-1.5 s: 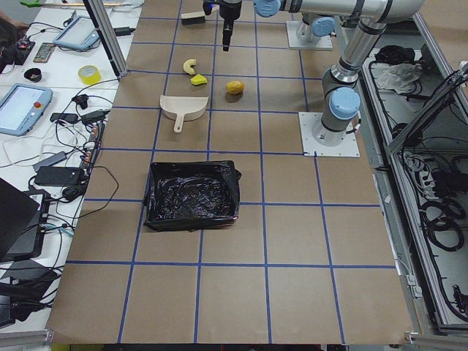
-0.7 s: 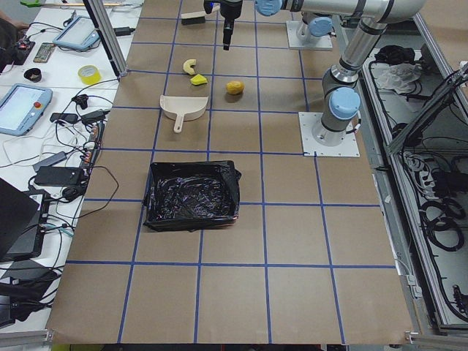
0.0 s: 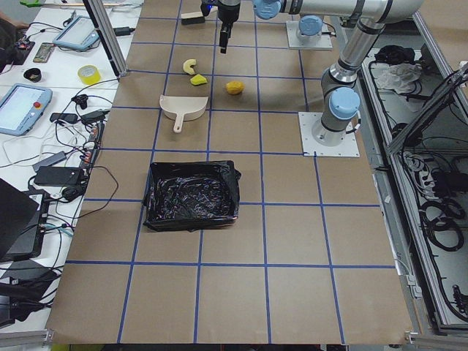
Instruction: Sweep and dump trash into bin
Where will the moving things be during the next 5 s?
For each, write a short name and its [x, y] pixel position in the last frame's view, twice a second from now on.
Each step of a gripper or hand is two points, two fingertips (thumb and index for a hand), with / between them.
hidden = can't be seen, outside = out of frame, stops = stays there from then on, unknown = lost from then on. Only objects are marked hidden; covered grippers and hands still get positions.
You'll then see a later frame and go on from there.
hand brush with black bristles: [198, 17] [198, 17] [198, 17] [198, 17] [197, 14] [196, 11] [197, 15] [199, 27] [201, 38] [203, 46] hidden
robot's left gripper: [224, 54]/[228, 39] [211, 79]/[219, 64] [190, 97]/[205, 87] [172, 107]/[192, 106] [165, 113]/[185, 115] [171, 119]/[190, 119] [171, 123]/[190, 122] [173, 127]/[191, 125] [180, 129]/[188, 128] [182, 127]/[189, 126] [183, 122]/[190, 122]
robot's right gripper: outside [213, 5]/outside [219, 13]/[214, 5] [220, 15]/[215, 8] [219, 14]/[217, 11] [217, 11]/[216, 9] [216, 10]/[215, 7] [217, 21]/[217, 18] [220, 40]/[220, 37] [222, 50]/[222, 46] [223, 61]/[223, 57]

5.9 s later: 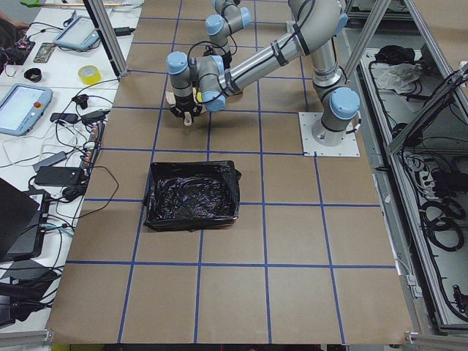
beige dustpan: [189, 102] [189, 102] [189, 103] [190, 106] [195, 110] [200, 112] [207, 112] [212, 112] stops
yellow sponge piece: [200, 97] [201, 98] [201, 99] [202, 103] [207, 108] [212, 110] [219, 110] [223, 111] stops
orange-yellow potato-shaped lump: [235, 88] [235, 92] [235, 94] [235, 94] hidden hidden hidden hidden hidden hidden [224, 106]
robot's left gripper: [186, 122]/[193, 121] [186, 122]/[193, 122] [185, 123]/[192, 122] [184, 129]/[191, 128] [188, 134]/[195, 134] [199, 132]/[206, 133] [206, 132]/[212, 132] stops
robot's right gripper: [231, 84]/[231, 81] [227, 89]/[227, 86] [224, 88]/[225, 85] [235, 64]/[235, 61] [256, 56]/[256, 52] [271, 66]/[273, 62] [277, 81]/[279, 77] [274, 87]/[276, 84] [270, 93]/[272, 89] [262, 99]/[264, 96] [251, 105]/[253, 102]

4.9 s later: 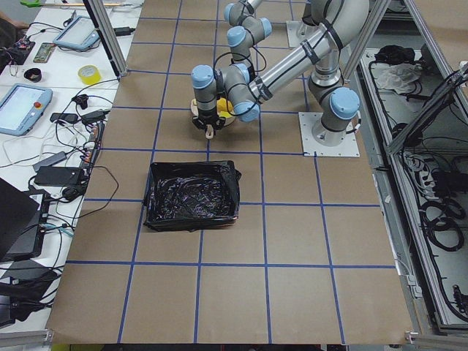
hand brush with black bristles: hidden hidden hidden hidden hidden [200, 40] [199, 24] [200, 27] [203, 36] hidden hidden
robot's right gripper: [253, 104]/[255, 101] [248, 105]/[250, 102] [247, 103]/[249, 100] [247, 94]/[248, 91] [241, 70]/[242, 66] [223, 44]/[224, 41] [219, 25]/[219, 21] [222, 20]/[222, 17] [233, 53]/[232, 49] [247, 80]/[246, 76] [245, 94]/[245, 90]

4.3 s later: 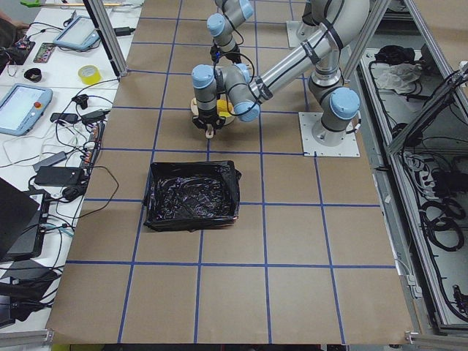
beige dustpan: [214, 112] [214, 112] [214, 112] [214, 112] [211, 111] [206, 111] [200, 113] [198, 129] [201, 161] [205, 196] [195, 195]
hand brush with black bristles: hidden hidden hidden hidden [203, 56] [203, 39] [202, 12] [201, 10] [201, 12] [201, 15] [201, 16]
curved croissant piece: [200, 103] [200, 105] [200, 106] [200, 107] [198, 108] [193, 108] [187, 112] [185, 130] [190, 161] [194, 192] [178, 194]
yellow sponge piece: [224, 113] [224, 113] [224, 113] [224, 113] [222, 113] [218, 113] [214, 116] [211, 136] hidden hidden [206, 194]
orange-yellow potato-shaped lump: [224, 106] [224, 106] [224, 106] [224, 106] [223, 106] hidden hidden [208, 122] hidden hidden [215, 176]
robot's left gripper: [208, 133]/[215, 133] [208, 133]/[215, 133] [208, 133]/[215, 133] [208, 133]/[215, 133] [207, 133]/[214, 134] [206, 138]/[213, 138] [205, 140]/[213, 138] [212, 159]/[220, 155] [220, 192]/[229, 188] [220, 227]/[230, 224] [194, 222]/[205, 220]
robot's right gripper: [243, 73]/[242, 69] [247, 89]/[247, 85] [244, 100]/[244, 96] [245, 100]/[245, 96] [234, 74]/[234, 70] [224, 31]/[224, 28] [224, 13]/[224, 10] [222, 10]/[222, 7] [220, 12]/[220, 9] [221, 16]/[221, 13] [221, 17]/[221, 13]

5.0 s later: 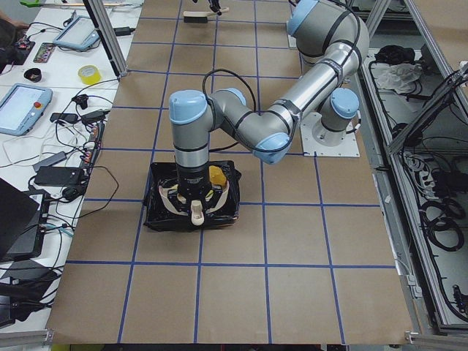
beige dustpan: [195, 195] [192, 193] [189, 191] [186, 190] [184, 186] [184, 155] [183, 130] [181, 113] [179, 95] [178, 84] [178, 84]
yellow sponge piece: [206, 194] hidden hidden hidden [192, 211] stops
orange-yellow potato-shaped lump: [215, 176] [203, 186] [192, 195] [186, 199] stops
person's hand: outside outside outside [40, 27]/[37, 34] [52, 39]/[49, 47] [52, 38]/[49, 46] [53, 37]/[48, 44] [53, 36]/[49, 42] stops
robot's left gripper: [193, 221]/[204, 220] [175, 215]/[186, 216] [170, 197]/[181, 199] [173, 186]/[184, 188] [165, 183]/[176, 187] [164, 169]/[174, 173] [167, 140]/[176, 143] [169, 118]/[177, 119] [175, 109]/[183, 109] stops
robot's right gripper: [221, 17]/[221, 13] [216, 13]/[216, 4] outside outside outside stops

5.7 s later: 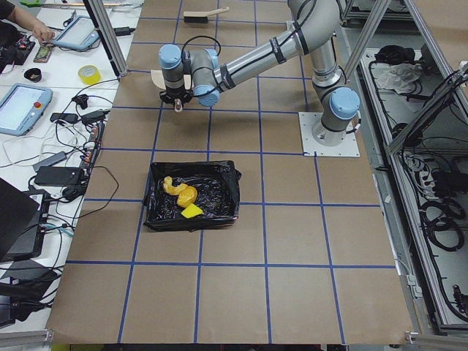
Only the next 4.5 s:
beige dustpan: [177, 83] [180, 90] [183, 96] [186, 103] [186, 104] stops
person's hand: [54, 35]/[50, 41] [55, 35]/[51, 41] [56, 34]/[52, 40] [57, 34]/[53, 40] [57, 34]/[52, 40] [57, 34]/[52, 40] [56, 34]/[52, 40] [57, 33]/[53, 39] [55, 31]/[51, 37] [39, 20]/[36, 26]
robot's left gripper: [176, 107]/[183, 106] [174, 110]/[181, 110] [173, 116]/[180, 116] [175, 120]/[182, 121] [175, 122]/[182, 123] [169, 120]/[188, 123] [168, 114]/[188, 116] [171, 101]/[190, 100] [174, 91]/[193, 86] [176, 87]/[194, 81]

